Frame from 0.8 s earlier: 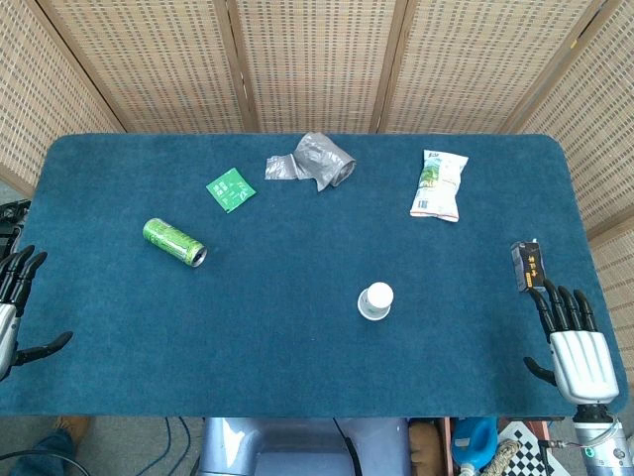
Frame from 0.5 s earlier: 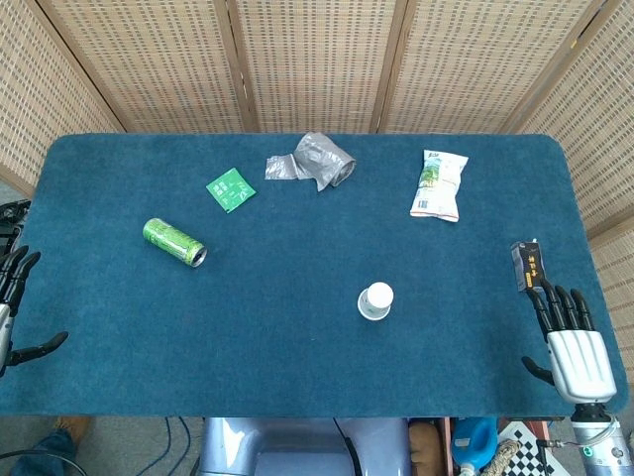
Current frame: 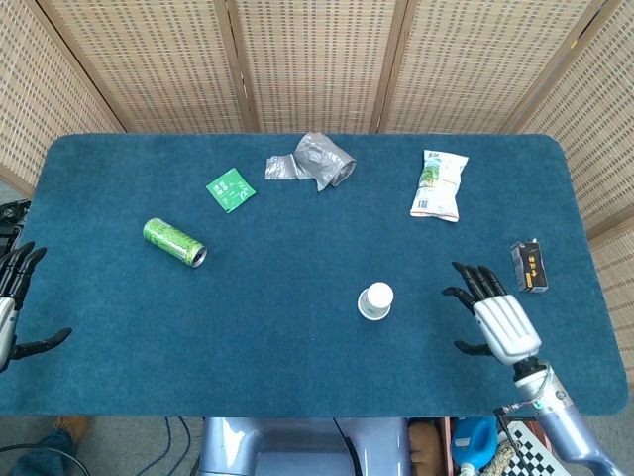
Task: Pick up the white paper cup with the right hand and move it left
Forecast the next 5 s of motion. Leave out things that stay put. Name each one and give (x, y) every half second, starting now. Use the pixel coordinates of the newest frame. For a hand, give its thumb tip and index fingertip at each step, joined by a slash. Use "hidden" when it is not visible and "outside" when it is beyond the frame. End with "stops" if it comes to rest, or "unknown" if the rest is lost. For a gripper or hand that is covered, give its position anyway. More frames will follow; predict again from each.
white paper cup: (375, 300) (375, 300) (375, 300) (375, 300) (375, 300) (375, 300) (376, 299) (376, 298) (376, 297) (375, 295) (356, 295)
right robot hand: (456, 343)/(443, 292) (417, 319)/(405, 271) (396, 317)/(385, 271) (385, 316)/(375, 272) (383, 314)/(374, 273) (382, 311)/(375, 276) (382, 309)/(376, 279) (383, 308)/(376, 280) (384, 308)/(376, 278) (383, 307)/(375, 276) (367, 308)/(355, 275)

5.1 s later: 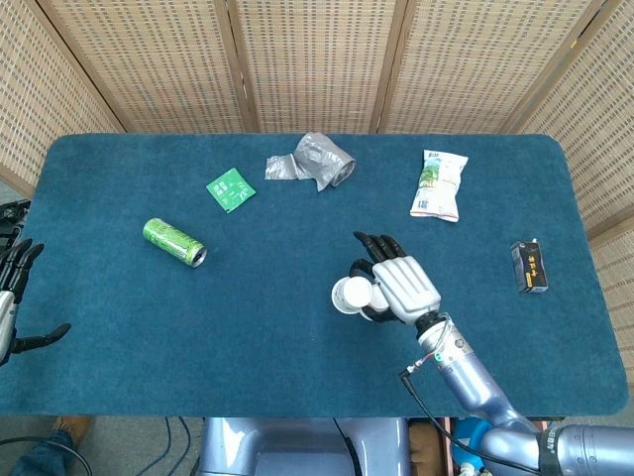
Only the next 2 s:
right robot hand: (364, 308)/(351, 275) (348, 305)/(336, 273) (355, 311)/(343, 282) (361, 315)/(337, 262) (434, 300)/(424, 230)

